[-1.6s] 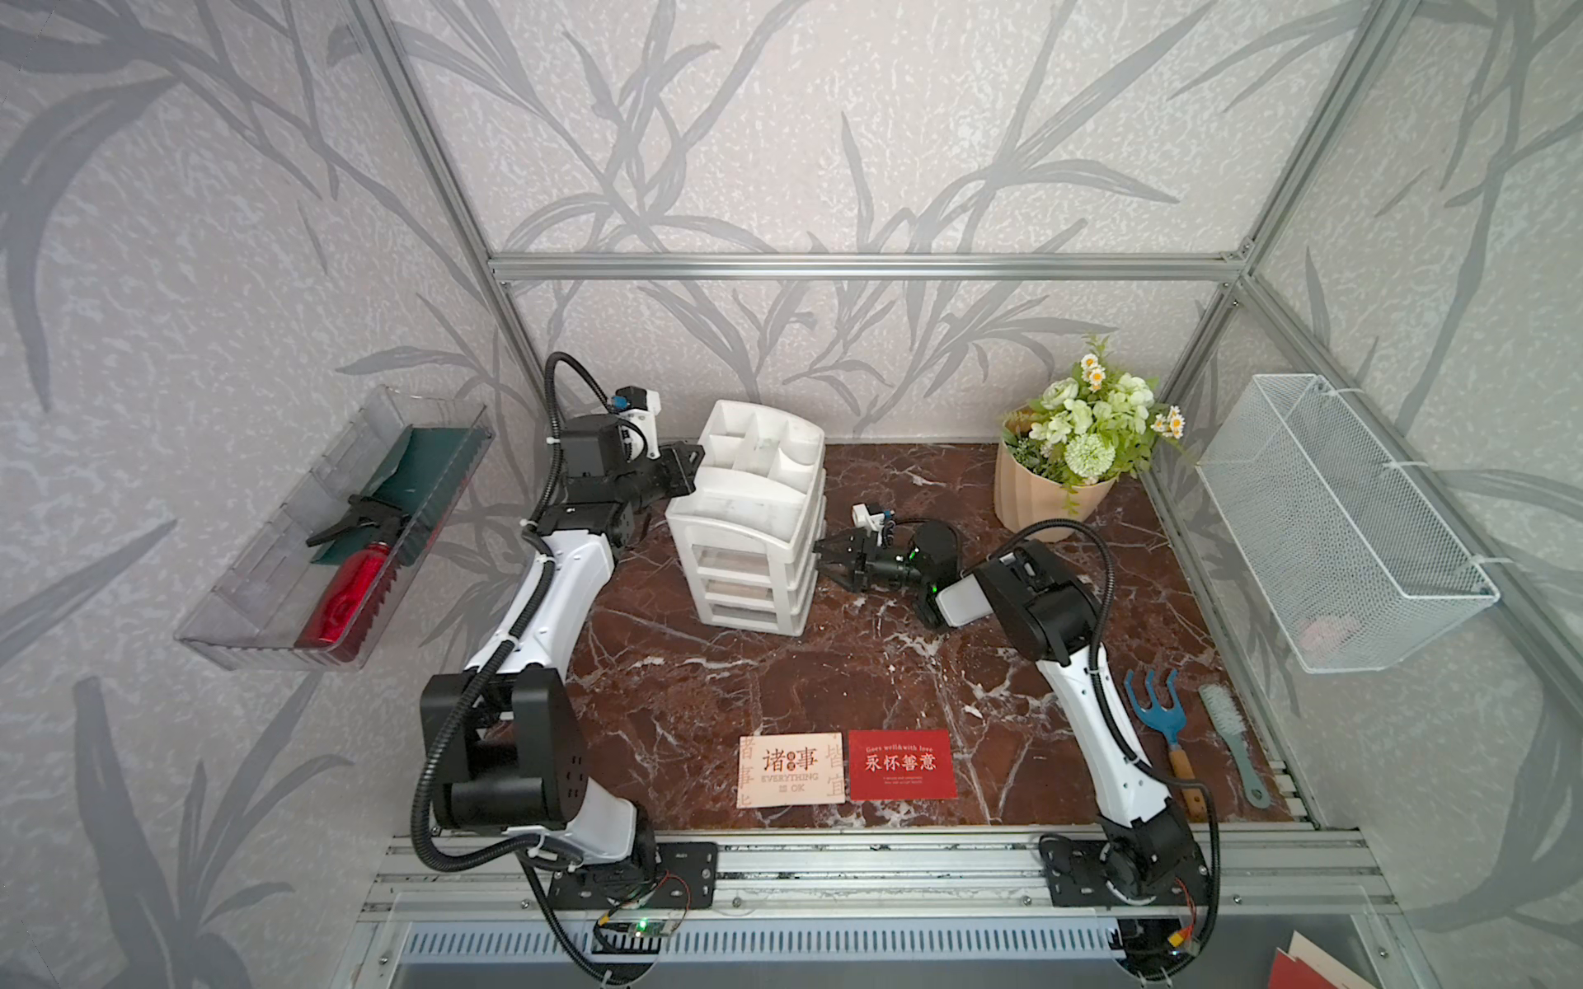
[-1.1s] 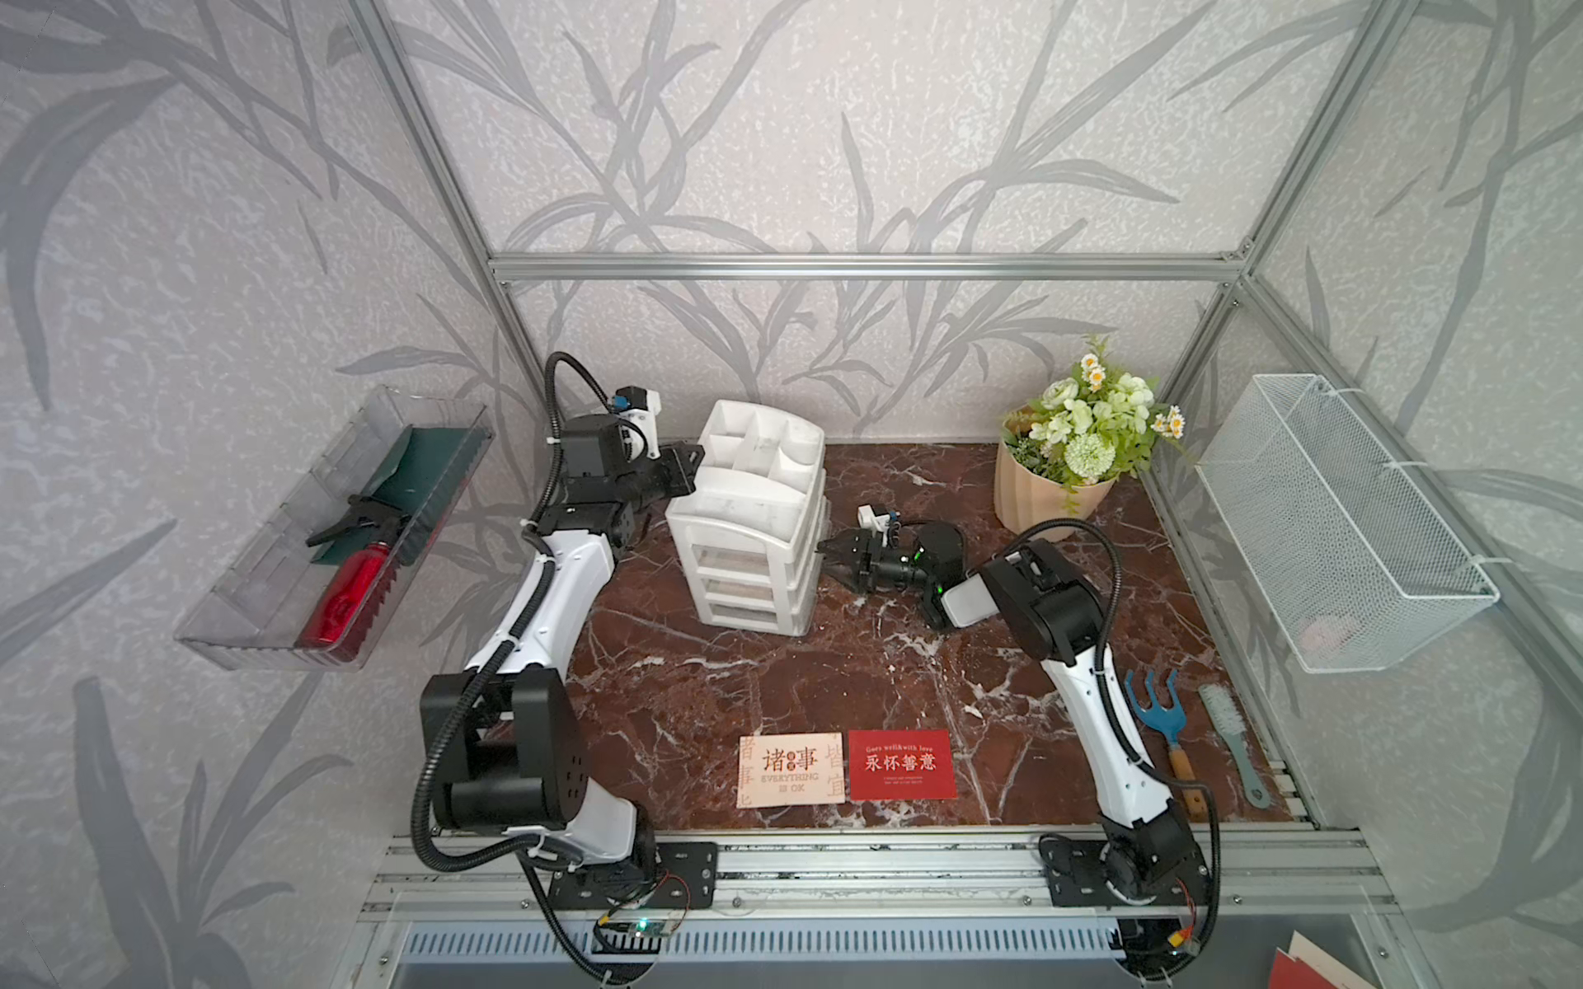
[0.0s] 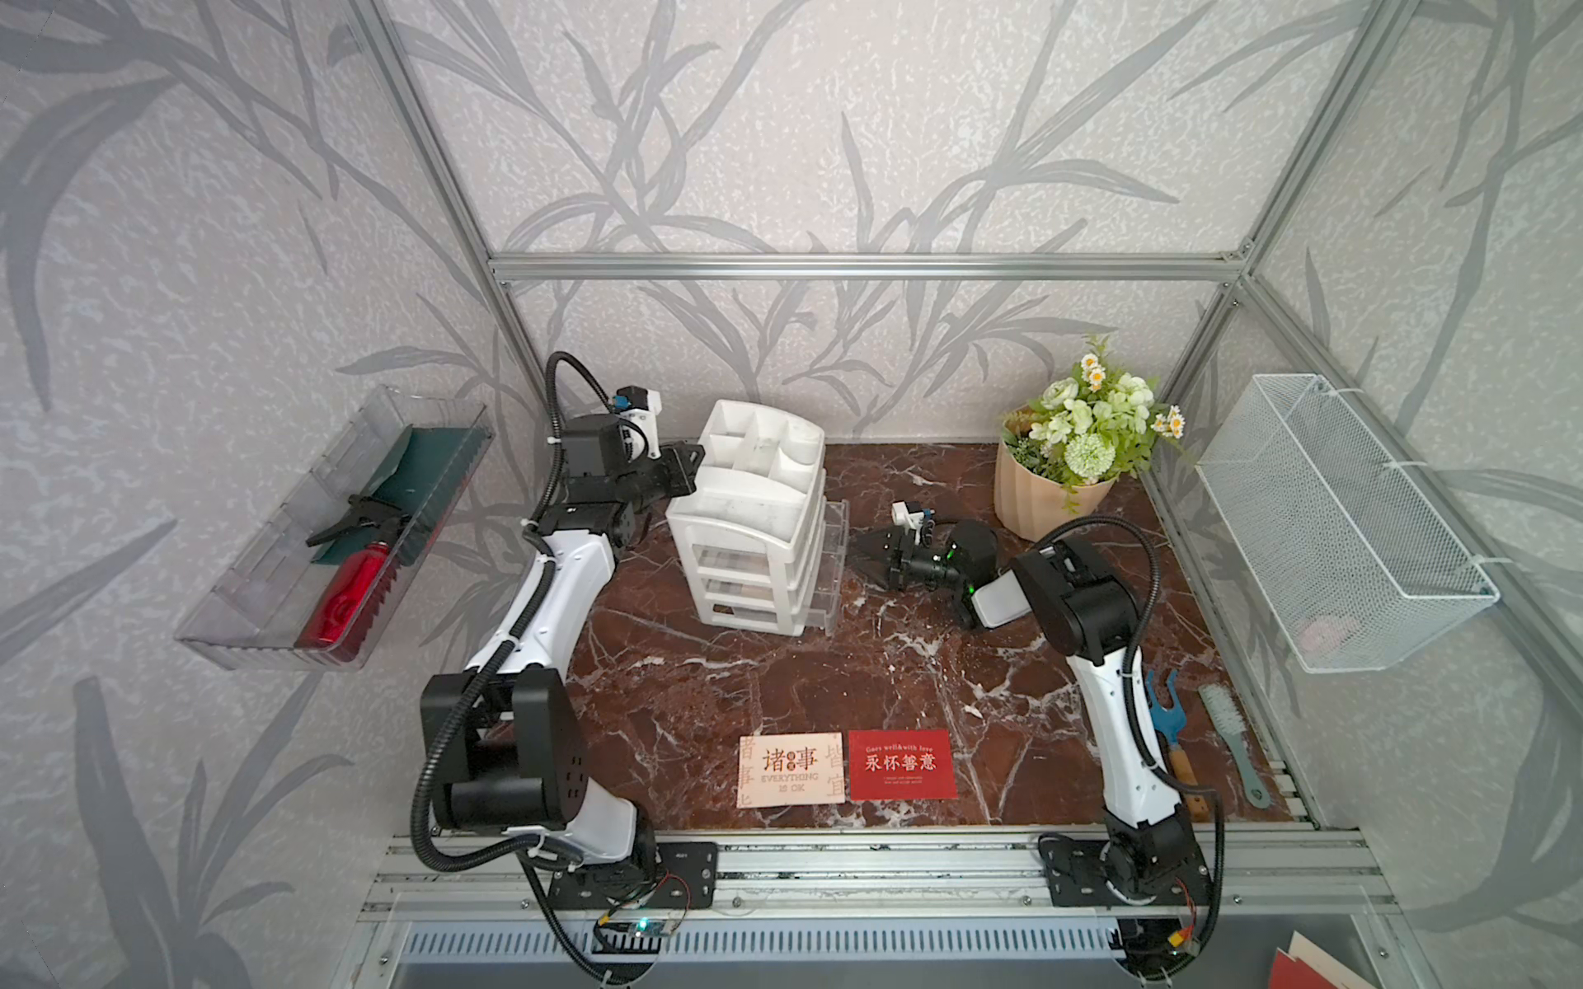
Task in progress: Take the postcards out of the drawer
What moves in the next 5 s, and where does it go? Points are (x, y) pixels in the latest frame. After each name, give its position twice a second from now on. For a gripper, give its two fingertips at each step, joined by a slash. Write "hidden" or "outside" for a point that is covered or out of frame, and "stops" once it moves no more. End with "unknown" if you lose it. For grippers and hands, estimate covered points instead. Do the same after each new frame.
white drawer organizer: (749, 517) (749, 517) (739, 519) (728, 522) stops
clear plastic drawer: (789, 561) (789, 561) (779, 559) (769, 556) (762, 554) (762, 554) (757, 551) (770, 551) (802, 549) stops
left gripper: (693, 490)/(702, 452) (695, 490)/(702, 452) (690, 497)/(692, 461) (684, 504)/(683, 469) stops
right gripper: (848, 561)/(853, 539) (861, 561)/(866, 537) (844, 556)/(849, 536) (828, 550)/(831, 535) (814, 546)/(816, 534) (803, 544)/(803, 532) (801, 544)/(799, 529) (817, 544)/(814, 529) (851, 544)/(848, 529) (841, 531)/(837, 514) (812, 547)/(807, 528)

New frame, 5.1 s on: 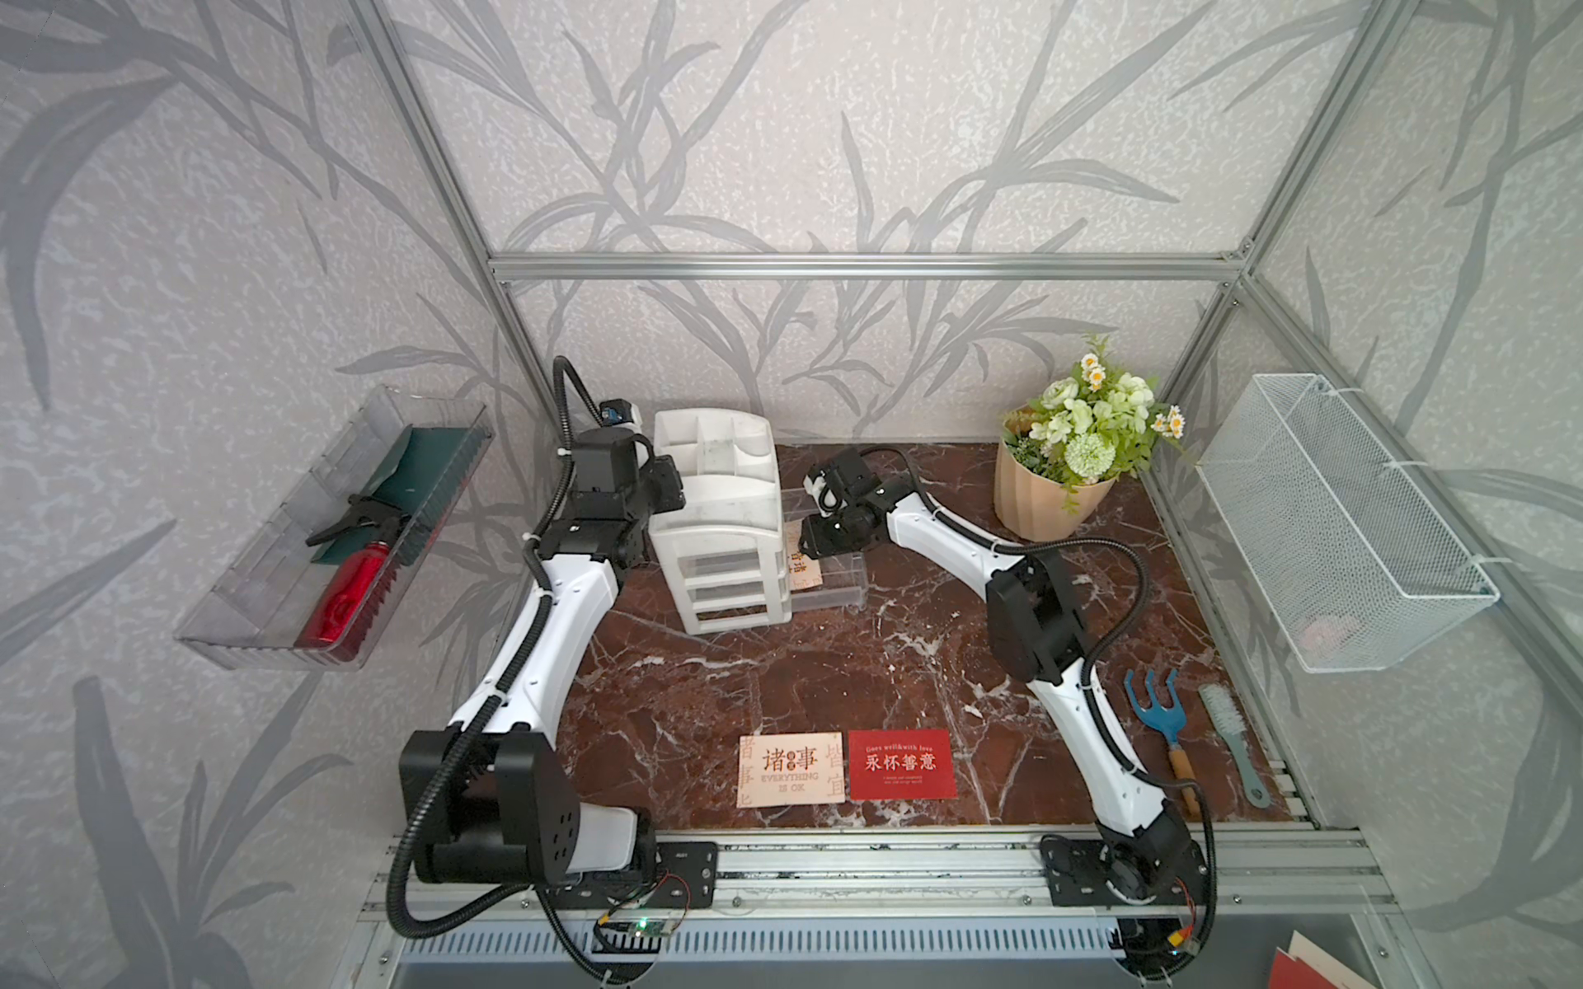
beige postcard with red characters: (791, 556) (791, 556) (790, 551) (787, 545) (794, 537) (815, 497) (859, 509) (881, 534) (883, 562) (876, 587) (918, 628)
left gripper: (680, 504)/(678, 470) (680, 504)/(678, 470) (681, 503)/(679, 469) (682, 502)/(680, 468) (683, 502)/(681, 468) (684, 507)/(682, 472) (714, 521)/(726, 482) (764, 539)/(787, 503) (812, 560)/(838, 534) (838, 582)/(857, 566) (893, 628)/(904, 614)
right gripper: (806, 551)/(801, 532) (798, 551)/(793, 534) (796, 551)/(794, 537) (792, 547)/(794, 537) (798, 542)/(799, 532) (824, 502)/(821, 492) (868, 514)/(864, 504) (890, 539)/(886, 528) (890, 567)/(886, 555) (911, 558)/(900, 547) (962, 535)/(947, 519)

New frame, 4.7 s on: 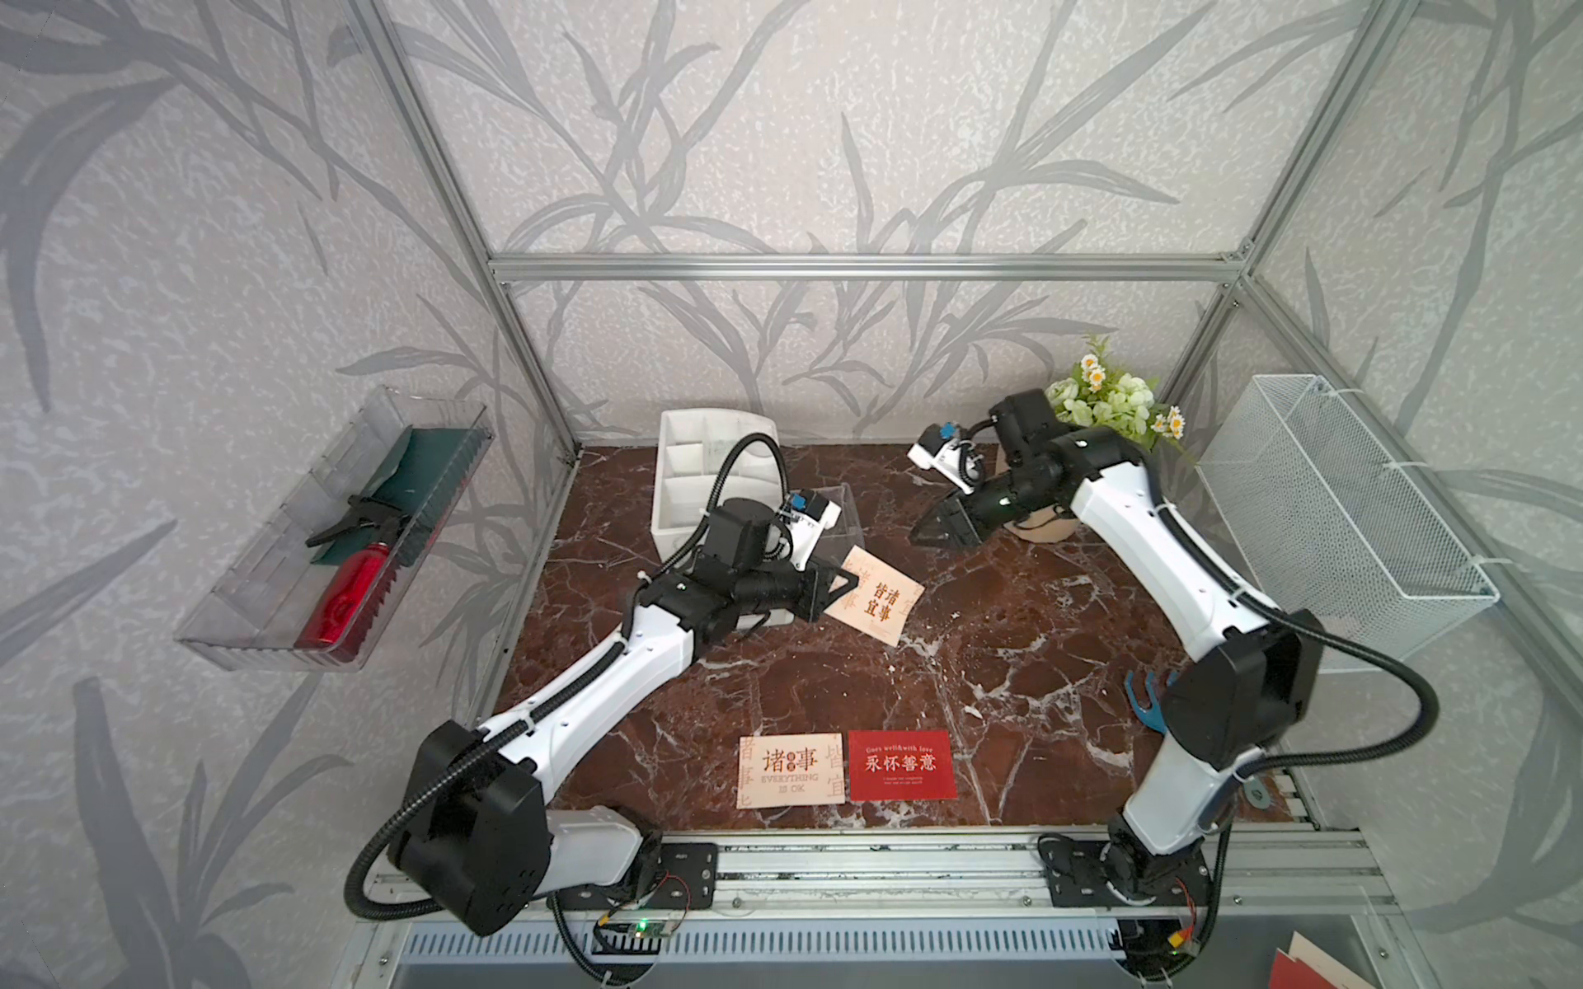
beige postcard with red characters: (871, 596) (949, 649) (994, 690) (1012, 714) (1016, 725) stops
left gripper: (843, 591)/(856, 579) (926, 653)/(936, 638) (975, 696)/(984, 683) (992, 719)/(999, 709) (990, 744)/(1001, 716) (977, 753)/(986, 712) (923, 679)/(929, 644) (792, 570)/(794, 537) (689, 518)/(687, 483) (670, 510)/(666, 476) (680, 505)/(675, 472)
right gripper: (925, 544)/(910, 534) (987, 530)/(972, 509) (1016, 530)/(999, 506) (1025, 535)/(1008, 510) (1026, 537)/(1009, 512) (1023, 540)/(1006, 515) (1015, 546)/(998, 525) (975, 561)/(960, 543) (935, 567)/(922, 554) (908, 565)/(897, 555) (880, 558)/(872, 548)

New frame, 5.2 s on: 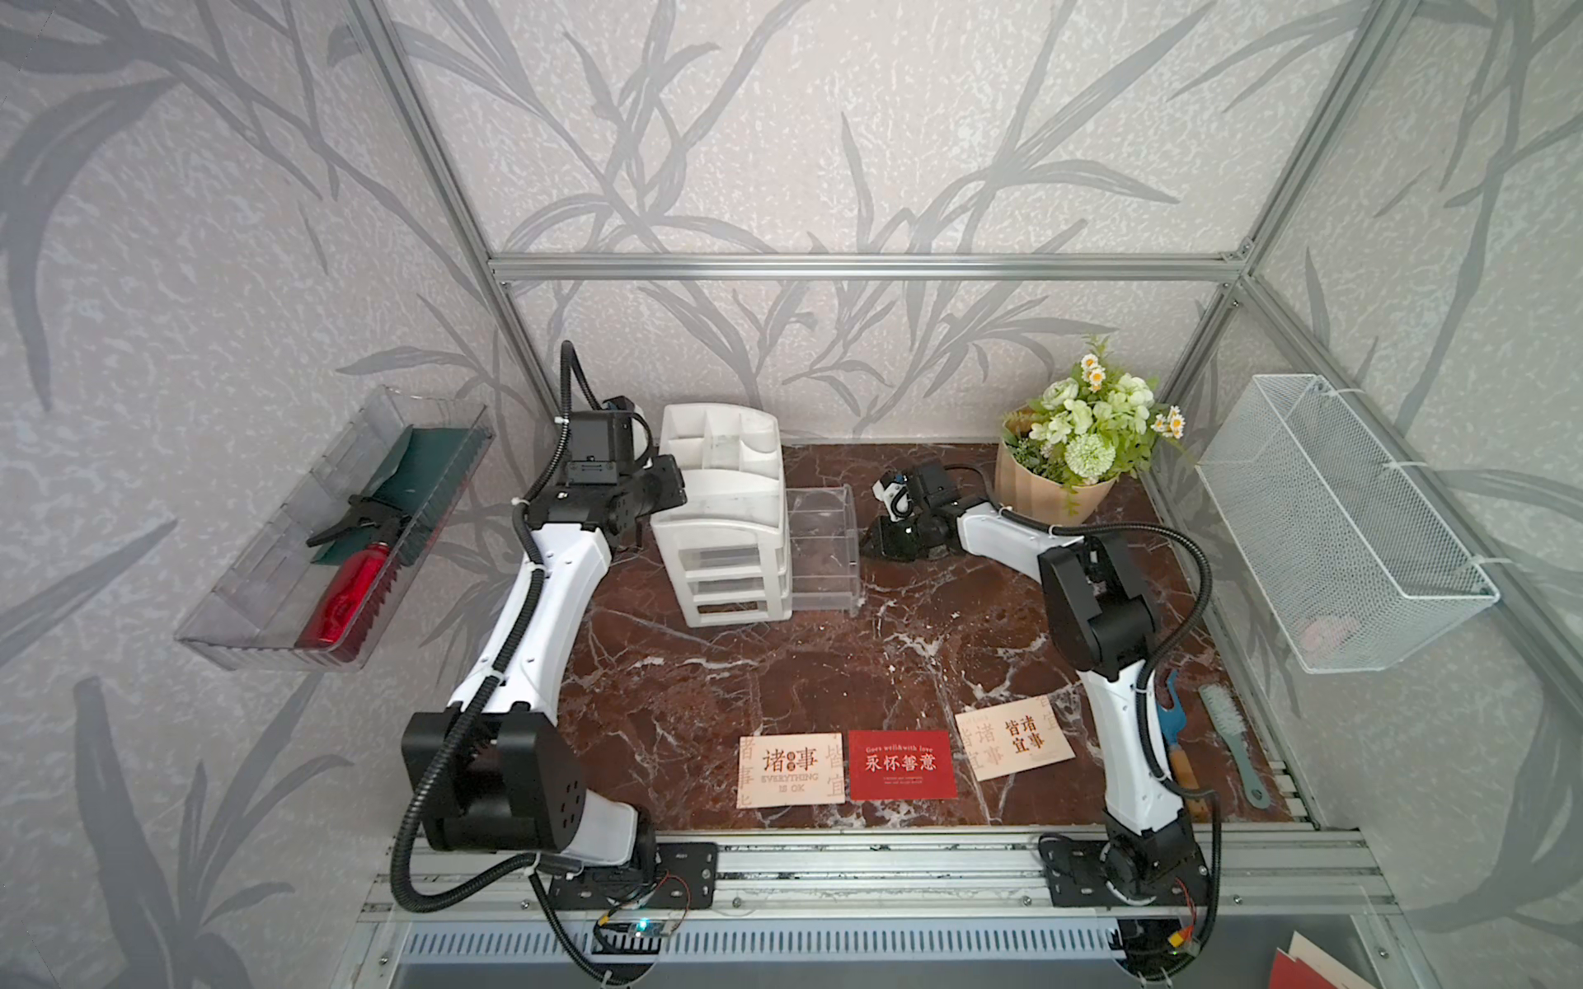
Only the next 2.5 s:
white drawer organizer: (722, 514) (744, 499) (760, 489) stops
clear plastic drawer: (806, 549) (767, 539) (772, 530) stops
left gripper: (683, 502)/(678, 470) (700, 490)/(697, 457) (716, 465)/(715, 433) (707, 513)/(704, 481) (687, 597)/(680, 565) (686, 628)/(678, 598)
right gripper: (868, 554)/(861, 544) (826, 539)/(821, 529) (846, 535)/(839, 526) (914, 555)/(905, 535) (998, 588)/(989, 553) (1015, 608)/(1010, 573)

